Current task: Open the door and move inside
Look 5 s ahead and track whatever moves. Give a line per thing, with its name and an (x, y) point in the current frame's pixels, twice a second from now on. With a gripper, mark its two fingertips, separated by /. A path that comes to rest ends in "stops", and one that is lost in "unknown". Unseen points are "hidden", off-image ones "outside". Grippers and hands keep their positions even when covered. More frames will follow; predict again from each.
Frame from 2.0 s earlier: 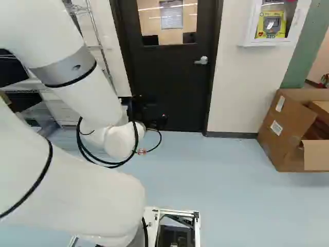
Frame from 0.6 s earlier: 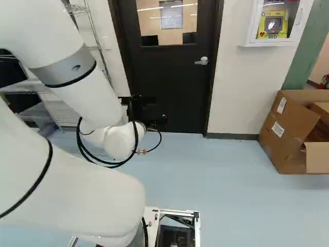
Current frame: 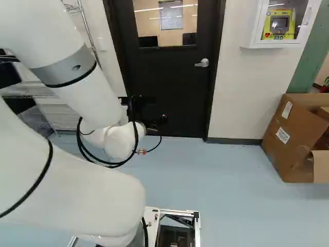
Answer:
dark door with window: (166, 65) (163, 67) (158, 69) (151, 71) (146, 72) (141, 73) (135, 75) (128, 76) (121, 77) stops
black robot gripper: (146, 111)/(164, 113) (146, 111)/(164, 113) (146, 111)/(164, 113) (146, 111)/(164, 113) (146, 111)/(164, 113) (146, 111)/(164, 113) (146, 111)/(164, 113) (146, 111)/(164, 113) (147, 111)/(164, 113) (148, 105)/(165, 107) (149, 96)/(166, 98)

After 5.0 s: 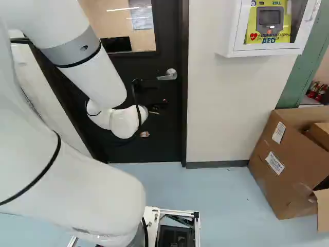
black robot gripper: (149, 96)/(166, 98) (149, 89)/(165, 91) (149, 81)/(164, 83) (149, 72)/(164, 74) (150, 65)/(164, 67) (151, 64)/(165, 66) (153, 68)/(166, 69) (154, 73)/(167, 75) (156, 79)/(168, 80) (157, 84)/(168, 85) (157, 84)/(168, 86)

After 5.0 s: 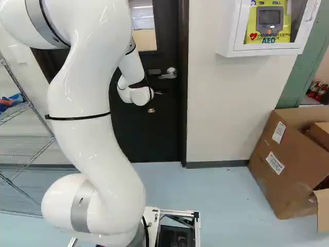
black robot gripper: (157, 84)/(168, 86) (157, 84)/(168, 86) (161, 82)/(171, 85) (165, 81)/(174, 87) (166, 79)/(175, 86) (166, 78)/(174, 85) (163, 79)/(172, 85) (156, 82)/(165, 86) (145, 85)/(155, 87) (142, 85)/(152, 87) (142, 84)/(152, 86)

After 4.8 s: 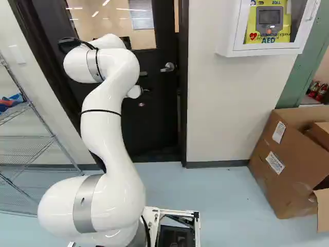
black robot gripper: (142, 84)/(152, 86) (142, 85)/(152, 87) (142, 86)/(152, 88) (143, 87)/(153, 89) (145, 88)/(156, 90) (147, 88)/(159, 90) (150, 89)/(161, 91) (153, 90)/(165, 92) (156, 92)/(168, 94) (159, 93)/(172, 95) (159, 94)/(172, 96)

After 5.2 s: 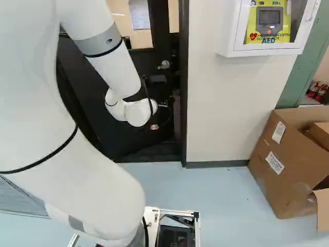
dark door with window: (121, 72) (121, 72) (125, 72) (128, 73) (131, 74) (131, 75) (132, 77) (132, 80) (133, 82) stops

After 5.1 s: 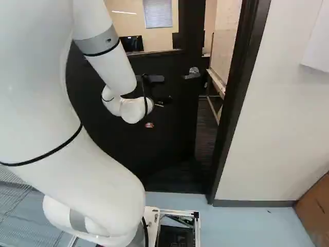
dark door with window: (133, 82) (133, 82) (133, 82) (132, 82) (129, 80) (125, 79) (121, 78) (114, 77) (107, 77) (98, 77) (91, 78)
black robot gripper: (159, 93)/(171, 96) (156, 93)/(169, 97) (152, 93)/(164, 97) (147, 92)/(158, 95) (142, 90)/(153, 94) (138, 90)/(148, 93) (133, 89)/(143, 92) (128, 87)/(137, 91) (122, 87)/(131, 90) (118, 86)/(126, 90) (116, 86)/(124, 90)

